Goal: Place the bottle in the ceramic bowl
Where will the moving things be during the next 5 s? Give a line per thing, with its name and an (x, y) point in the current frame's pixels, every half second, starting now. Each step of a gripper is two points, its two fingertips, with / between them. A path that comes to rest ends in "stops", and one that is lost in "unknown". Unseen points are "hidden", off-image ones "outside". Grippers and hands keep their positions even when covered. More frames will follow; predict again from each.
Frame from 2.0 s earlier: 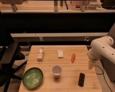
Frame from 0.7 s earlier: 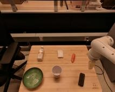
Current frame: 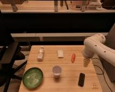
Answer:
robot's right gripper: (85, 65)/(81, 52) (82, 63)/(78, 51) (77, 61)/(72, 49) (72, 58)/(67, 47) (70, 57)/(64, 46) (66, 56)/(60, 46) (64, 56)/(57, 46) (62, 55)/(55, 45) (61, 54)/(54, 45) (60, 54)/(53, 45) (59, 53)/(52, 44)

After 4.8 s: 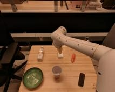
robot's right gripper: (60, 53)/(52, 44) (58, 52)/(51, 44) (57, 52)/(49, 44) (55, 51)/(47, 44) (53, 51)/(45, 45) (52, 51)/(43, 45) (51, 51)/(42, 45) (50, 52)/(41, 46) (49, 53)/(40, 48) (49, 55)/(40, 50) (49, 56)/(40, 52)

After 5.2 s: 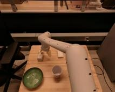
small clear plastic bottle: (41, 54) (41, 54) (41, 54) (43, 54) (45, 54) (47, 54) (48, 54) (47, 53) (46, 54) (45, 56) (44, 59)
robot's right gripper: (49, 56)/(40, 52) (49, 57)/(39, 53) (48, 57)/(39, 54) (48, 58)/(39, 55) (47, 58)/(41, 56) (45, 57)/(44, 57) (45, 56)/(45, 56) (45, 56)/(44, 56) (43, 57)/(43, 57) (43, 60)/(42, 60) (42, 63)/(41, 63)

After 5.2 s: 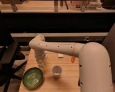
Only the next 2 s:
small clear plastic bottle: (43, 61) (42, 63) (42, 64) (41, 66) (41, 67)
robot's right gripper: (41, 64)/(40, 64) (40, 66)/(40, 66) (40, 68)/(39, 68) (39, 70)/(39, 70) (39, 71)/(39, 71)

